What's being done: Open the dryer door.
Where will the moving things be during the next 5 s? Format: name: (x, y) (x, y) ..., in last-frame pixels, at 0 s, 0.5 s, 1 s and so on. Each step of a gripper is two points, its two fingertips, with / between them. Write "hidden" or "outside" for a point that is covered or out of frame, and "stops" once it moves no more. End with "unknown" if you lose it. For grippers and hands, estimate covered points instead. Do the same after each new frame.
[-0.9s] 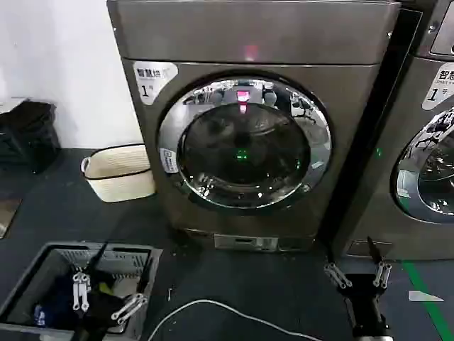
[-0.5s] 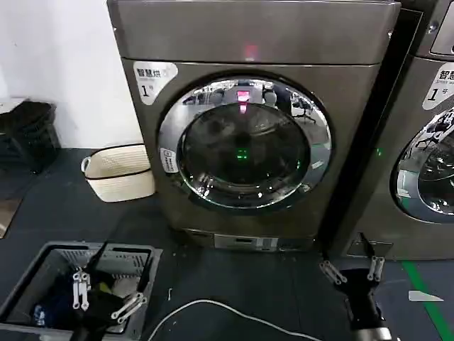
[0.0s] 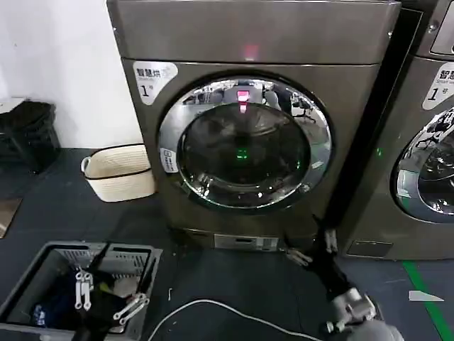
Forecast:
round chrome and glass dryer door: (245, 144) (245, 144) (245, 144) (245, 144) (245, 144) (245, 144) (244, 145) (241, 148) (235, 160) (231, 176) (245, 184)
left gripper: (110, 242)/(155, 258) (111, 241)/(157, 259) (111, 242)/(156, 259) (110, 243)/(155, 260) (109, 244)/(154, 262) (107, 245)/(152, 263) (104, 245)/(149, 263) (94, 243)/(139, 261) (72, 225)/(117, 241) (55, 199)/(99, 211) (110, 186)/(144, 207)
right gripper: (284, 234)/(314, 215) (252, 215)/(274, 190) (221, 201)/(245, 178) (192, 192)/(217, 168) (181, 185)/(206, 164) (174, 182)/(194, 163) (166, 187)/(183, 164) (160, 203)/(177, 173) (162, 233)/(173, 196) (176, 269)/(178, 225) (214, 278)/(207, 233)

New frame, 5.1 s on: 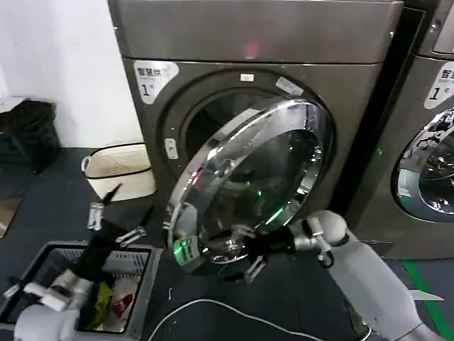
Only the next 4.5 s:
round chrome and glass dryer door: (248, 185) (254, 192) (271, 209) (340, 229) (395, 228) (408, 222) (412, 215) (415, 211) stops
left gripper: (121, 183)/(153, 206) (165, 184)/(196, 224) (215, 191)/(244, 240) (282, 203)/(307, 244) (348, 216)/(369, 256) (340, 223)/(357, 263) (314, 230)/(327, 268) (251, 233)/(260, 269) (153, 233)/(147, 250) (95, 223)/(89, 224)
right gripper: (221, 279)/(213, 234) (255, 250)/(254, 210) outside outside outside outside outside outside outside outside

